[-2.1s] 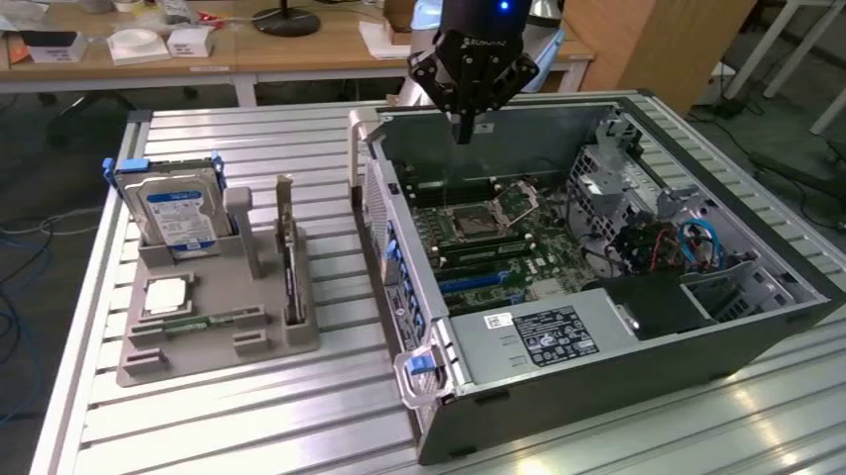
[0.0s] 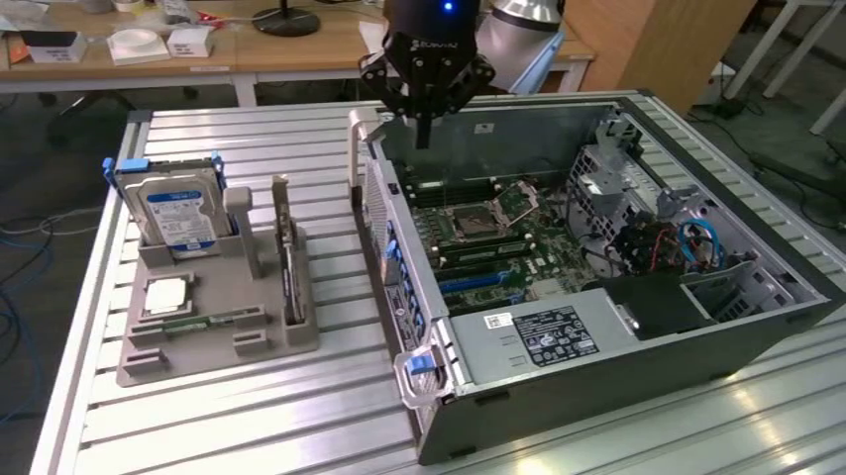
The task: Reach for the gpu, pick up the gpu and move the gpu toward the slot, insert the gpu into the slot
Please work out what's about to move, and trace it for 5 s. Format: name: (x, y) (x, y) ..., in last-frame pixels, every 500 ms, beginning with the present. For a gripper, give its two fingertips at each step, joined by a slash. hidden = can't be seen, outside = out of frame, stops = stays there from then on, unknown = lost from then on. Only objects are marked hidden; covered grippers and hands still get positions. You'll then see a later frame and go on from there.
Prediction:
gripper: (419, 147)/(419, 147) (408, 149)/(408, 149) (397, 150)/(396, 150) (385, 152)/(385, 152) (375, 153)/(375, 153) (358, 155)/(357, 155) (342, 157)/(342, 157) (330, 159)/(329, 159) (318, 161)/(317, 161) (300, 163)/(300, 163) (283, 165)/(283, 165)

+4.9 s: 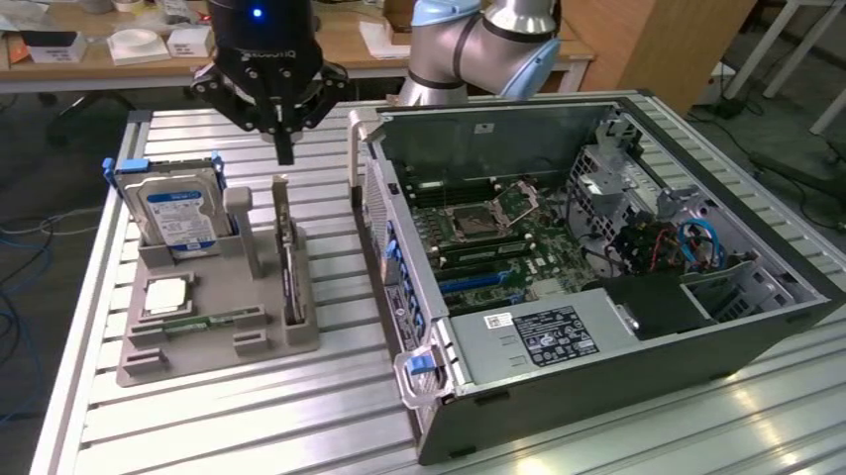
gripper: (287, 164)/(286, 164) (272, 166)/(271, 166) (258, 168)/(258, 168) (254, 168)/(254, 168) (254, 168)/(253, 168) (262, 168)/(245, 169) (273, 166)/(233, 169) (276, 166)/(235, 169) (278, 170)/(238, 174) (277, 177)/(237, 181) (278, 184)/(239, 188)

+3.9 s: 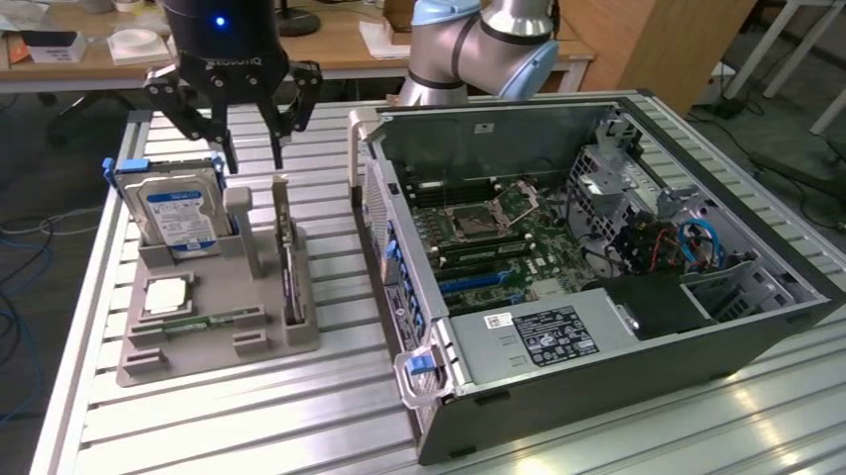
gripper: (278, 169)/(237, 173) (277, 176)/(237, 180) (277, 182)/(238, 187) (278, 189)/(240, 194) (279, 196)/(242, 201) (281, 203)/(243, 208) (282, 209)/(245, 214) (283, 213)/(246, 219) (285, 224)/(248, 230) (287, 234)/(250, 240) (290, 240)/(254, 246)

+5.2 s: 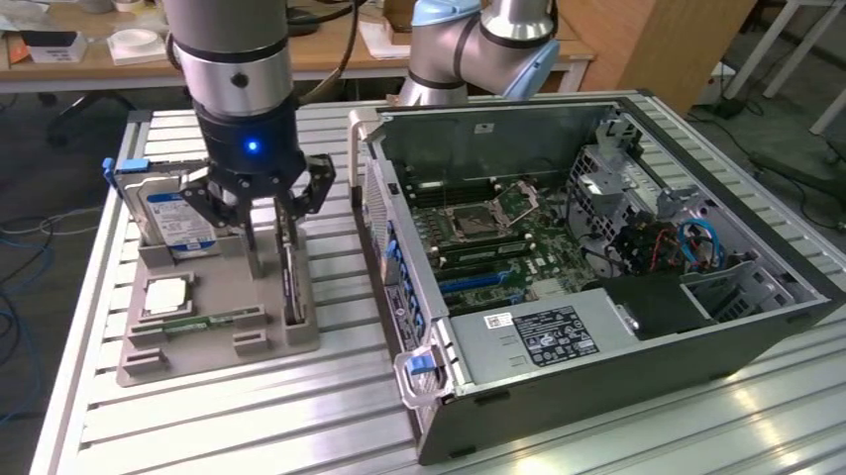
gripper: (292, 242)/(256, 248) (295, 246)/(259, 252) (298, 252)/(263, 257) (300, 257)/(265, 261) (301, 262)/(267, 266) (302, 267)/(268, 271) stops

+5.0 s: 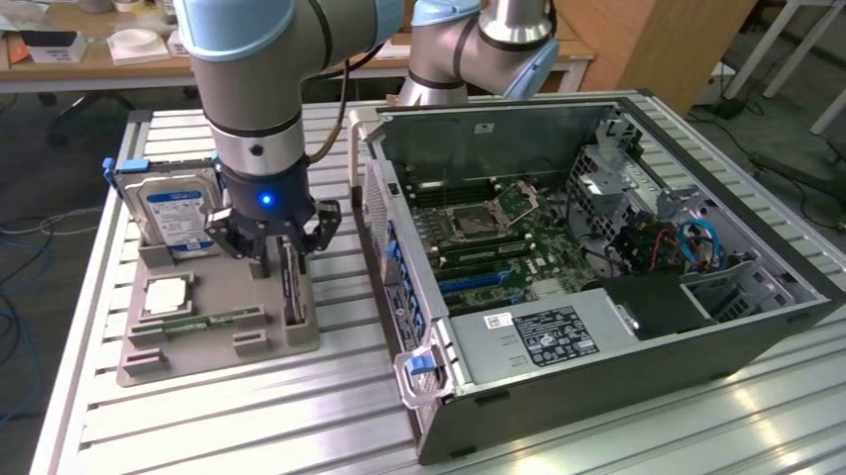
graphics card: (288, 261) (287, 262) (284, 263) (284, 263) (284, 263) (284, 263) (284, 263) (284, 260) (283, 254) (281, 244) (279, 235)
gripper: (302, 271)/(270, 274) (302, 271)/(270, 274) (294, 273)/(279, 274) (294, 273)/(279, 274) (294, 273)/(279, 274) (294, 273)/(279, 274) (294, 273)/(279, 274) (293, 271)/(279, 273) (292, 263)/(277, 265) (290, 253)/(275, 255) (289, 244)/(273, 246)

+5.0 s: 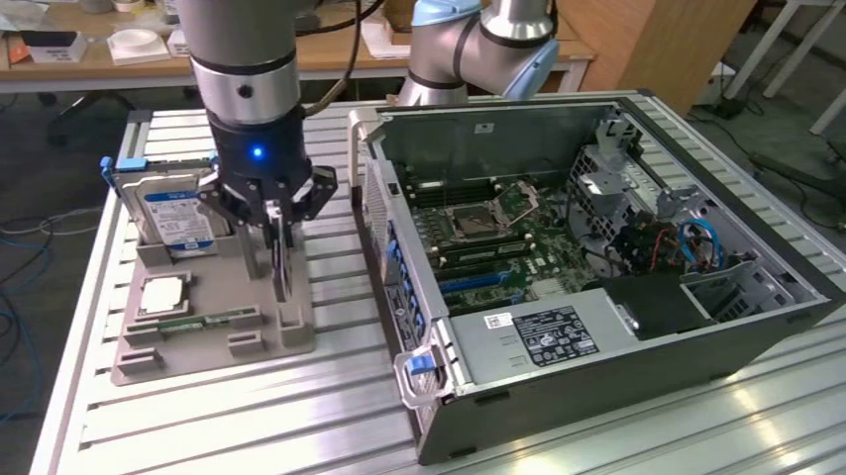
graphics card: (279, 235) (277, 224) (275, 213) (272, 201) (271, 189) (269, 178) (266, 167) (264, 156) (262, 145) (265, 138) (275, 136)
gripper: (289, 244)/(273, 246) (287, 234)/(271, 235) (285, 220)/(269, 221) (283, 207)/(266, 208) (281, 195)/(264, 196) (279, 184)/(261, 185) (277, 172)/(259, 173) (275, 160)/(256, 161) (273, 150)/(254, 151) (274, 144)/(255, 145) (285, 143)/(266, 144)

